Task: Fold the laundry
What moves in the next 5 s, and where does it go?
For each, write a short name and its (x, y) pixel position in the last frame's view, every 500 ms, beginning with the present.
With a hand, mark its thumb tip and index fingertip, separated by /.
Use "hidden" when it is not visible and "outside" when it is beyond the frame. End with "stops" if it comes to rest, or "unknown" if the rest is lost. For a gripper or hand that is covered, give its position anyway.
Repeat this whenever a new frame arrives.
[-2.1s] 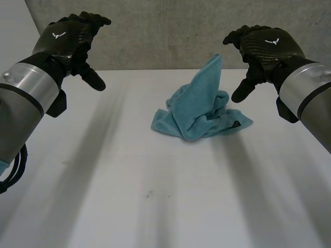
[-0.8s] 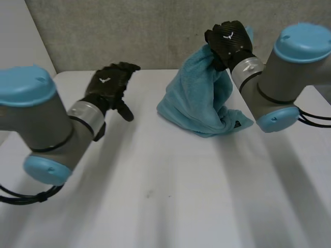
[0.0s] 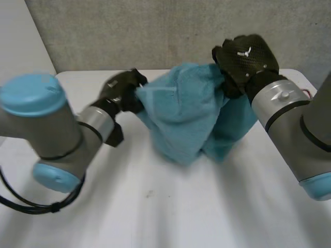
teal towel: (195, 109) (171, 149) (171, 149) (171, 150) (145, 135) (132, 147) (139, 171) (138, 170) (137, 168) (133, 154) (114, 126)
left robot hand: (141, 109)/(146, 83) (130, 141)/(142, 98) (126, 139)/(139, 102) (137, 136)/(149, 113) (125, 103)/(136, 84) (114, 98)/(123, 78) (127, 137)/(137, 116) (144, 161)/(154, 144) (134, 153)/(144, 139) (125, 126)/(135, 112) (95, 63)/(105, 49)
right robot hand: (228, 90)/(216, 61) (212, 130)/(205, 97) (239, 158)/(231, 125) (253, 158)/(245, 121) (221, 164)/(212, 123) (192, 164)/(181, 123) (202, 163)/(188, 123) (217, 167)/(203, 127) (218, 168)/(203, 128) (213, 167)/(198, 127) (182, 159)/(172, 129)

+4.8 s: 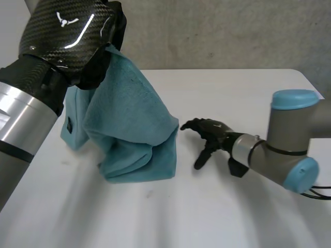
teal towel: (124, 121) (101, 132) (145, 23) (173, 106) (181, 142) (177, 143) (171, 139) (163, 132) (156, 77) (172, 107) (177, 130)
left robot hand: (105, 65)/(115, 51) (81, 59)/(90, 47) outside (98, 142)/(105, 131) (95, 148)/(102, 137) (89, 149)/(96, 138) (83, 129)/(90, 117) (77, 98)/(84, 86) (70, 58)/(75, 44) (90, 115)/(95, 104) (87, 134)/(93, 124)
right robot hand: (197, 167)/(181, 129) (161, 145)/(159, 129) outside (231, 159)/(216, 128) (228, 149)/(203, 118) (217, 146)/(196, 129) (239, 136)/(224, 124) (284, 115)/(268, 98) (275, 75)/(263, 55) (249, 134)/(238, 113) (242, 146)/(218, 110)

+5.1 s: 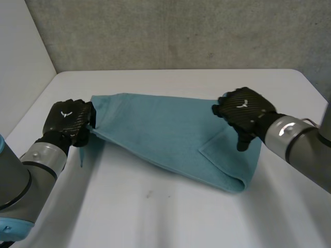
teal towel: (178, 134) (178, 134) (178, 134) (173, 124) (168, 114) (168, 93) (174, 58) (178, 66) (176, 120) (178, 121) (179, 132)
left robot hand: (87, 138)/(93, 128) (86, 138)/(92, 127) (86, 138)/(93, 128) (68, 114)/(75, 102) (50, 90)/(57, 77) (41, 67)/(48, 53) (45, 46)/(51, 31) (63, 74)/(69, 63) (73, 147)/(79, 133) (71, 153)/(78, 131) (64, 147)/(73, 127)
right robot hand: (241, 149)/(214, 110) (227, 166)/(193, 144) (228, 166)/(196, 146) outside outside outside outside (297, 80)/(291, 63) (292, 137)/(289, 124) (304, 129)/(302, 117) (306, 131)/(300, 116)

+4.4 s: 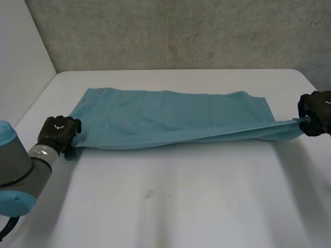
teal towel: (177, 119) (179, 130) (180, 140) (181, 145) (181, 144) (181, 144) (181, 144) (184, 143) (239, 151) (217, 150) (192, 152)
left robot hand: (73, 154)/(79, 132) (66, 148)/(74, 128) (59, 142)/(69, 124) (59, 134)/(71, 116) (69, 135)/(86, 102) (85, 144)/(96, 95) (87, 146)/(96, 97) (87, 148)/(97, 97) (86, 144)/(94, 92) (85, 127)/(93, 69) (115, 131)/(131, 76)
right robot hand: (304, 129)/(302, 117) (306, 131)/(300, 116) (308, 132)/(299, 115) (304, 128)/(293, 109) (297, 127)/(289, 94) (306, 158)/(296, 123) (306, 164)/(299, 140) (314, 160)/(310, 146) outside (231, 98)/(221, 78) (205, 136)/(189, 95)

